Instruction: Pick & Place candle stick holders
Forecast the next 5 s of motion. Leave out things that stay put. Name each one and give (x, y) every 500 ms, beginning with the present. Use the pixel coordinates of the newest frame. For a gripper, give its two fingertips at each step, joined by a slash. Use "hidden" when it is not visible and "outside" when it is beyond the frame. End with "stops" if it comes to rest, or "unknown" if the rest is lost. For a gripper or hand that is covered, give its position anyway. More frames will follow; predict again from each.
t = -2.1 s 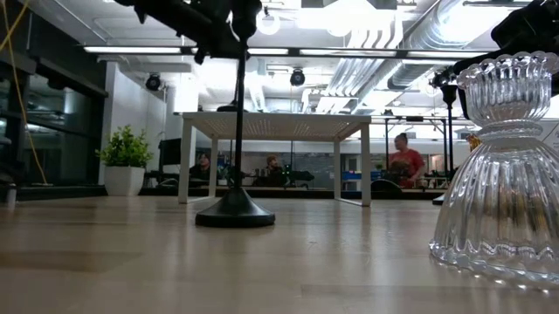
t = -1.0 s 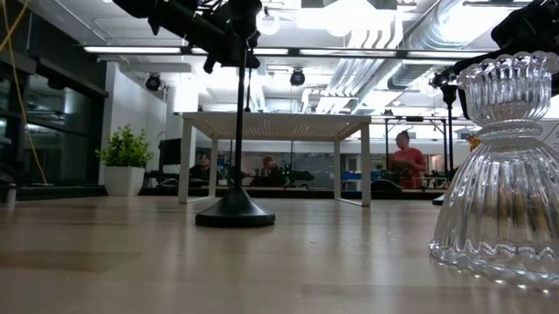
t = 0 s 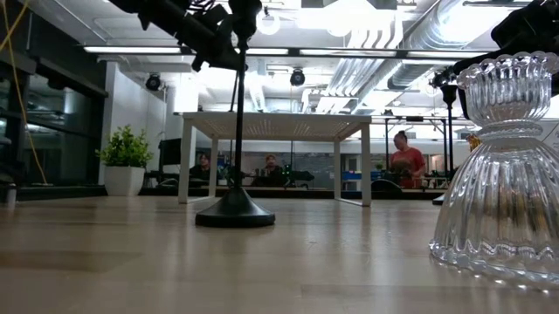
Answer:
robot's left gripper: (246, 70)/(246, 70) (246, 70)/(246, 69) (243, 77)/(244, 76) (235, 68)/(239, 65) (233, 69)/(241, 63) (217, 67)/(226, 62) (202, 45)/(206, 36) (189, 47)/(177, 31) (206, 64)/(181, 49) (252, 74)/(242, 58) (265, 77)/(264, 62)

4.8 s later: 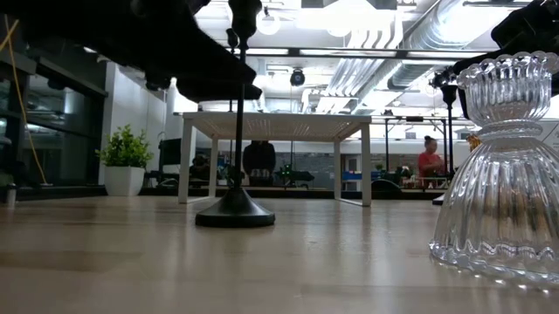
black metal candlestick holder: (238, 112) (238, 112) (240, 110) (259, 62) (275, 27) (277, 42) (269, 53) (268, 57) (279, 51) (284, 52) (281, 59)
robot's left gripper: (262, 77)/(258, 58) (263, 76)/(262, 70) (264, 75)/(264, 74) (290, 21)/(291, 20) outside (283, 26)/(283, 25) (266, 40)/(266, 40) (266, 44)/(267, 44) (279, 35)/(279, 35) (282, 37)/(283, 37) (280, 48)/(280, 48)

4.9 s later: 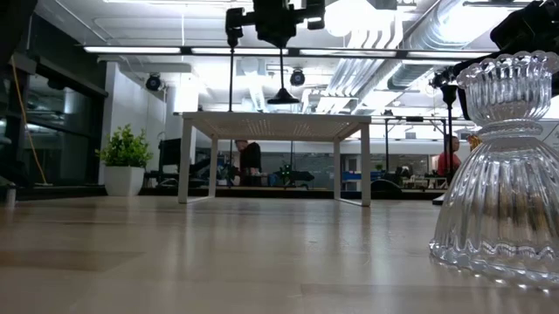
black metal candlestick holder: (281, 58) (280, 64) (278, 71) (275, 74) stops
robot's left gripper: (279, 45)/(280, 45) (281, 54)/(281, 54) (278, 65)/(278, 65) (274, 71)/(275, 71) (273, 74)/(274, 73) (274, 76)/(275, 76) (274, 78)/(277, 78) (274, 78)/(276, 77) (269, 77)/(281, 77) (270, 75)/(283, 75) (272, 71)/(286, 72)

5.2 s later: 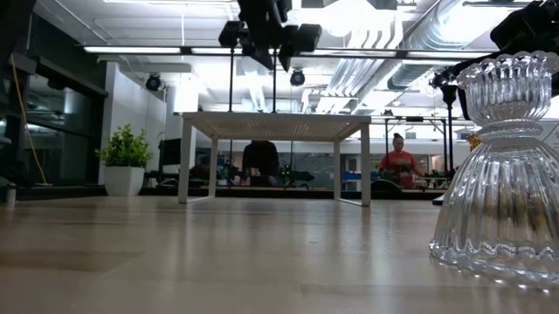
robot's left gripper: (272, 65)/(286, 67) (250, 44)/(263, 46) (196, 21)/(203, 22) (155, 34)/(164, 34) (52, 55)/(46, 44) outside outside outside outside outside outside

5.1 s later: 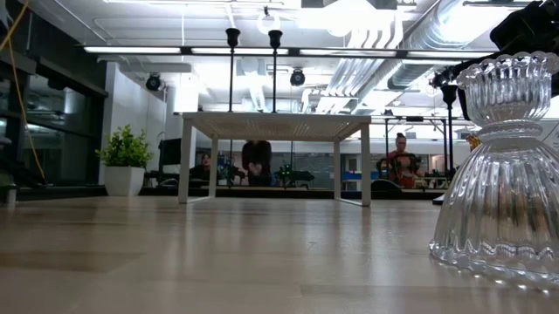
ribbed glass candle holder: hidden hidden (7, 174) (41, 148) (114, 114) (181, 77) (206, 67) (224, 66) (220, 76) (221, 86) (224, 92)
robot's left gripper: outside outside (4, 134)/outside (73, 122)/(68, 111) (130, 91)/(134, 77) (192, 49)/(202, 34) (212, 40)/(222, 30) (227, 56)/(238, 50) (222, 69)/(234, 66) (221, 82)/(235, 79) (222, 89)/(236, 86)

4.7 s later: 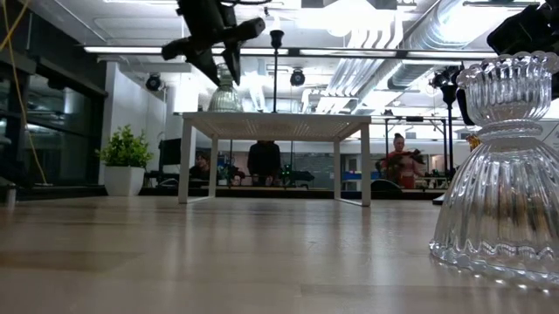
robot's left gripper: (223, 86)/(237, 83) (221, 90)/(235, 88) (220, 92)/(234, 90) (224, 92)/(238, 89) (225, 93)/(239, 91) (224, 97)/(240, 94) (217, 94)/(241, 92) (224, 87)/(247, 85) (220, 57)/(241, 56) (207, 41)/(223, 38) (184, 66)/(196, 54)

